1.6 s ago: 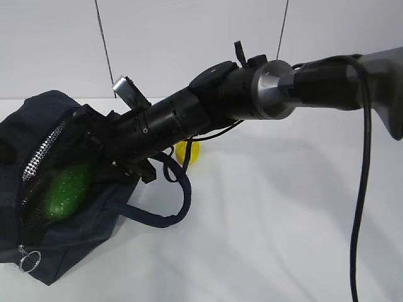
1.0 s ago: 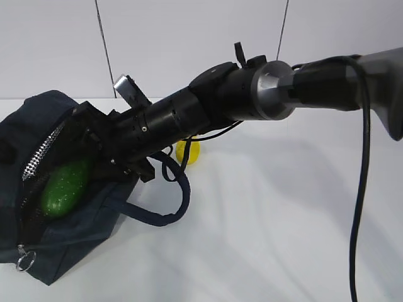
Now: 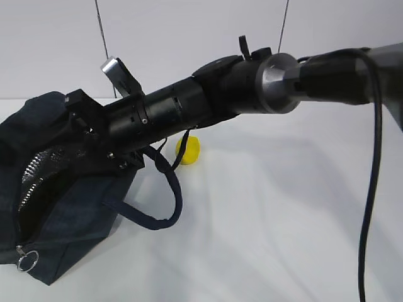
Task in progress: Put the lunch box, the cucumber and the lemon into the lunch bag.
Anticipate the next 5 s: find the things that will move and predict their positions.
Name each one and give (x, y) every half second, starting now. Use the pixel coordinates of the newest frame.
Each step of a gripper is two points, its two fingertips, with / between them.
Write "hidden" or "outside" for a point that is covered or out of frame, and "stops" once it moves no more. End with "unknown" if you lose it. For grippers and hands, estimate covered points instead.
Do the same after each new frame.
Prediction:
robot's right gripper: (33, 146)/(65, 170) (96, 131)/(128, 148) (161, 108)/(193, 112) (175, 115)/(205, 118) (173, 129)/(202, 131) (174, 131)/(203, 133) (173, 144)/(201, 145) (172, 141)/(200, 143) (173, 146)/(200, 148) (176, 147)/(198, 148) (178, 149)/(197, 149)

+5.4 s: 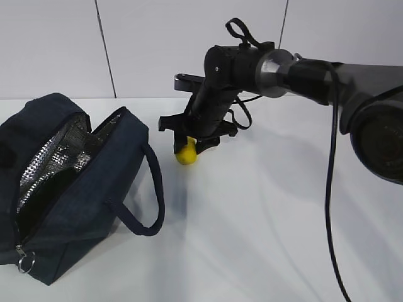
yellow lemon: (186, 150) (195, 149) (184, 118) (171, 105) (139, 103) (80, 111) (60, 134) (69, 154) (52, 174) (33, 188) (33, 188)
robot's right gripper: (179, 150)/(196, 150) (187, 150)/(204, 150) (176, 115)/(194, 116) (160, 87)/(180, 89) (134, 92)/(156, 98) (65, 112)/(93, 118) (48, 132)/(74, 140) (61, 151)/(85, 157) (60, 150)/(92, 157) (56, 159)/(90, 166) (112, 134)/(145, 135)

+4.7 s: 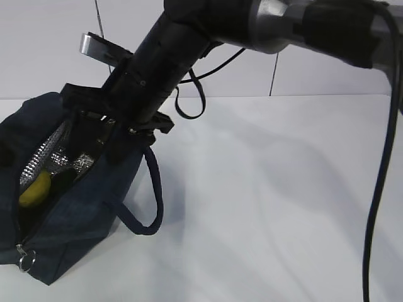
green cucumber: (49, 196) (49, 196) (49, 196) (49, 196) (61, 192) (85, 182) (112, 162) (120, 157) hidden hidden hidden
yellow lemon: (33, 188) (33, 188) (33, 188) (33, 188) (43, 186) (66, 181) (100, 154) (115, 153) (122, 164) (126, 162) (130, 161)
navy lunch bag: (64, 187) (64, 187) (63, 187) (63, 187) (68, 184) (81, 175) (113, 148) (121, 146) (128, 160) (133, 159) (137, 159)
pale green lunch box: (77, 194) (78, 193) (78, 193) (79, 193) (90, 188) (108, 180) (128, 161) (136, 159) (140, 167) (144, 165) (148, 165)
robot's left gripper: (9, 163)/(9, 163) (9, 163)/(9, 163) (9, 163)/(9, 163) (9, 163)/(9, 163) (10, 165)/(10, 165) (42, 153)/(42, 153) (100, 113)/(100, 113) (92, 128)/(92, 128) (98, 146)/(99, 146) (101, 135)/(102, 134) (102, 138)/(109, 131)
robot's right gripper: (69, 153)/(103, 158) (114, 133)/(147, 134) (111, 159)/(143, 160) (111, 172)/(142, 174) (135, 172)/(135, 172) (156, 142)/(156, 142) (162, 121)/(163, 121) (166, 113)/(167, 113) (180, 118)/(180, 118) (174, 118)/(174, 118) (171, 122)/(178, 120)

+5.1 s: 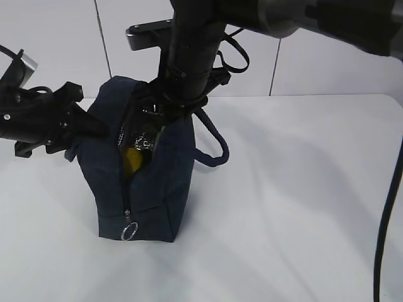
robot's left gripper: (102, 137)/(109, 130) (107, 135)/(116, 124) (107, 128)/(119, 113) (112, 130)/(124, 114) (100, 129)/(112, 107) (86, 123)/(95, 99) (77, 97)/(85, 80) (15, 101)/(30, 93) outside outside outside
robot's right gripper: (169, 122)/(179, 119) (168, 121)/(184, 116) (167, 106)/(184, 100) (166, 81)/(184, 75) (160, 71)/(179, 67) (154, 70)/(173, 66) (155, 35)/(176, 32) outside (174, 46)/(197, 41) (196, 102)/(218, 93) (232, 197)/(249, 180)

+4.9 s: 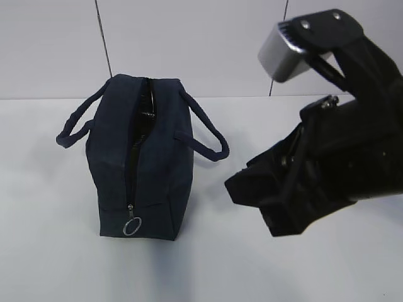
robot's right gripper: (231, 188)/(249, 173) (213, 233)/(231, 218) (200, 244)/(217, 231) (156, 224)/(177, 208) (130, 242)/(150, 227) (119, 238)/(140, 230) (106, 237)/(131, 229) (109, 246)/(135, 238) (114, 241)/(140, 234) (110, 231)/(136, 226) (115, 239)/(140, 234)

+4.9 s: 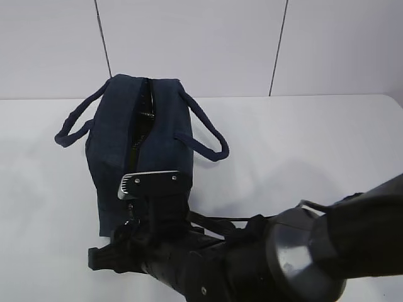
robot's right gripper: (114, 239)/(140, 234) (120, 236)/(135, 233) (126, 236)/(126, 236) (123, 234)/(123, 234) (130, 231)/(131, 230) (125, 226)/(136, 225) (119, 228)/(129, 225) (117, 229)/(127, 226) (121, 228)/(123, 227) (121, 228)/(121, 228) (116, 223)/(116, 223)

